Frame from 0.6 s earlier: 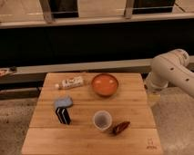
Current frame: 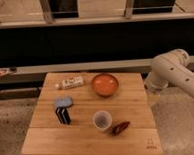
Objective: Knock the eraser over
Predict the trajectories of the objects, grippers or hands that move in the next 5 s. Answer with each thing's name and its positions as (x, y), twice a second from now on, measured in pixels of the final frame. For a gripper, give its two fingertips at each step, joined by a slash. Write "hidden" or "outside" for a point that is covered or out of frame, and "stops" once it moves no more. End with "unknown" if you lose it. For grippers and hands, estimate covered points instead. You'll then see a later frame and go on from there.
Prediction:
robot's right gripper: (150, 112)/(144, 90) (150, 112)/(144, 90) (150, 112)/(144, 90) (149, 112)/(143, 90) (142, 110)/(135, 89) (135, 109)/(127, 88) (131, 109)/(122, 89) (125, 110)/(114, 90) (120, 113)/(107, 93) (113, 116)/(100, 96) (110, 118)/(97, 98)

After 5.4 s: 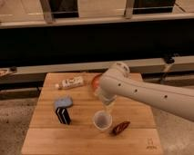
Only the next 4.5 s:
black eraser with white stripes: (63, 115) (63, 115) (63, 115) (63, 115) (63, 115) (63, 115) (62, 115) (61, 114) (58, 110) (61, 107)
white plastic cup: (102, 120) (102, 120) (102, 121) (100, 124) (103, 129) (110, 132) stops
robot's right gripper: (107, 120)/(94, 100) (99, 117)/(94, 109) (97, 119)/(96, 117) (92, 123)/(91, 122) (84, 127)/(83, 125) (78, 125)/(77, 123) (75, 123)/(73, 121) (64, 122)/(62, 121) (57, 122)/(56, 121) (58, 122)/(57, 120)

